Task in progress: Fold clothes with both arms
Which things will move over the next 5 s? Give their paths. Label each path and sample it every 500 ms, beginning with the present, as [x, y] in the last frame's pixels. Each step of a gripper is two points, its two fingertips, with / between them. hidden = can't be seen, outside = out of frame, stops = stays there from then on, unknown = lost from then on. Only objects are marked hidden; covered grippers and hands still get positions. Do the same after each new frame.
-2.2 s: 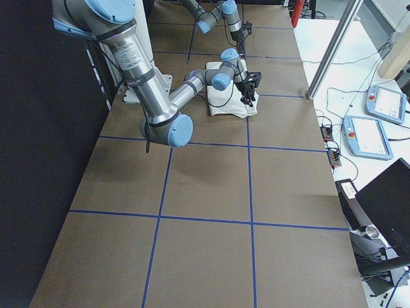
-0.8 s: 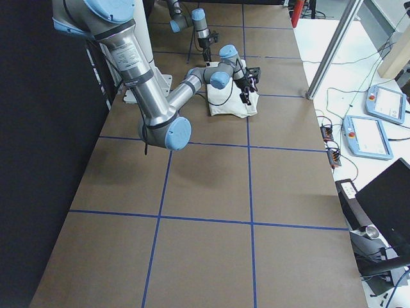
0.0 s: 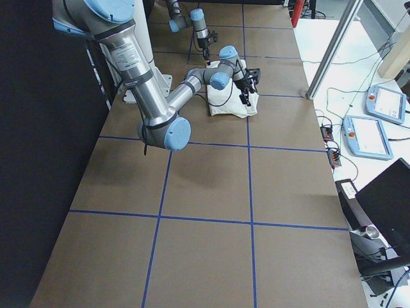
cream folded shirt: [231, 89] [236, 84] [241, 79] [249, 77] [256, 76] stops
robot's left gripper: [210, 65]/[210, 65] [226, 56]/[226, 57] [257, 54]/[257, 55] [276, 55]/[276, 56] [274, 43]/[271, 49] [271, 39]/[267, 46] stops
robot's right gripper: [253, 94]/[250, 106] [252, 94]/[250, 106] [253, 94]/[250, 106] [253, 92]/[250, 104] [253, 87]/[250, 98] [252, 86]/[249, 93] [248, 86]/[245, 92] [246, 90]/[244, 96] [244, 91]/[242, 96] [242, 91]/[240, 96] [240, 92]/[239, 95]

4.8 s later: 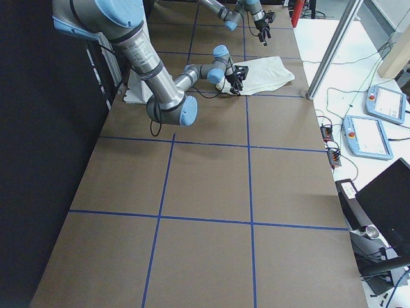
cream folded shirt: [256, 76] [256, 77] [255, 78] [247, 83] [238, 89] [230, 94] stops
robot's left gripper: [270, 39]/[266, 46] [270, 39]/[266, 46] [270, 39]/[266, 46] [270, 39]/[266, 46] [270, 39]/[266, 46] [267, 38]/[263, 45] [262, 37]/[257, 43] stops
robot's right gripper: [241, 91]/[239, 96] [240, 94]/[240, 94] [238, 95]/[238, 95] [218, 102]/[218, 102] [207, 105]/[207, 106] [205, 98]/[204, 106] [194, 94]/[197, 102] [186, 95]/[191, 102] [187, 99]/[190, 103] [189, 99]/[191, 101] [190, 99]/[191, 100]

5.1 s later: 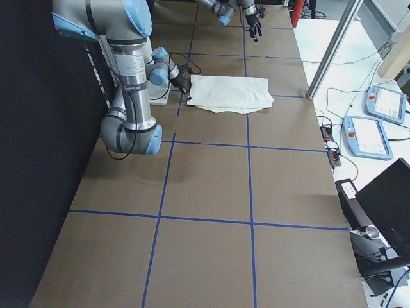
robot's right gripper: [191, 99]/[191, 99] [192, 97]/[192, 97] [189, 107]/[189, 107] [183, 109]/[183, 110] [190, 99]/[188, 107] [204, 99]/[204, 108] [201, 105]/[202, 114] [203, 110]/[204, 118] [209, 120]/[211, 128] [224, 110]/[226, 119] [235, 100]/[237, 108]

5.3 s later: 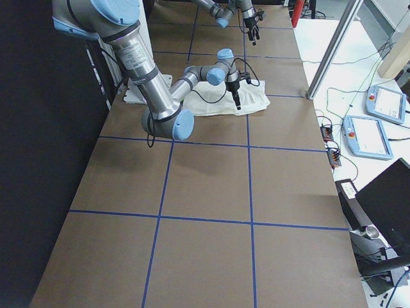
robot's left gripper: [258, 40]/[255, 46] [258, 41]/[254, 46] [258, 41]/[254, 47] [256, 42]/[253, 47] [236, 49]/[234, 51] [213, 59]/[213, 60] [198, 71]/[199, 71] [192, 75]/[194, 76] [189, 77]/[191, 78] stops
robot's right gripper: [237, 102]/[240, 110] [240, 110]/[244, 118] [249, 122]/[255, 130] [251, 112]/[255, 123] [235, 100]/[234, 114] [215, 93]/[210, 107] [209, 90]/[203, 105] stops

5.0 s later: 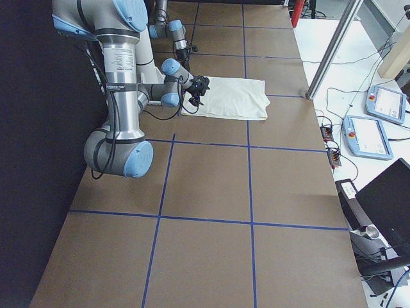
robot's right gripper: [209, 90]/[203, 104] [209, 90]/[203, 104] [208, 89]/[203, 104] [207, 88]/[200, 102] [199, 92]/[191, 102] [195, 97]/[187, 106] [194, 99]/[185, 109] [193, 101]/[185, 110] [194, 99]/[187, 107] [194, 100]/[191, 103] [194, 100]/[193, 100]

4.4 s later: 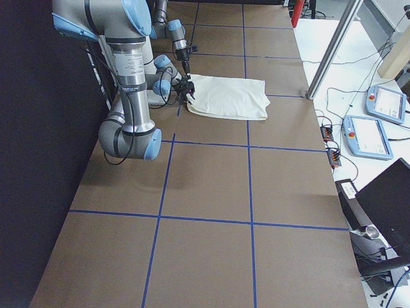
cream folded shirt: [227, 98] [228, 98] [218, 93] [206, 89] [210, 92] [215, 94] [219, 97] stops
robot's left gripper: [190, 80]/[190, 80] [190, 80]/[190, 80] [186, 64]/[186, 64] [181, 45]/[181, 45] [195, 53]/[195, 53] [213, 61]/[213, 61] [219, 70]/[219, 70] [219, 71]/[220, 73] [220, 62]/[220, 67] stops
robot's right gripper: [194, 100]/[191, 104] [194, 101]/[193, 101] [192, 87]/[192, 88] [182, 74]/[182, 74] [200, 78]/[199, 79] [220, 95]/[220, 95] [228, 105]/[227, 105] [230, 103]/[228, 105] [232, 87]/[227, 98] [223, 90]/[222, 101] [230, 103]/[231, 112]

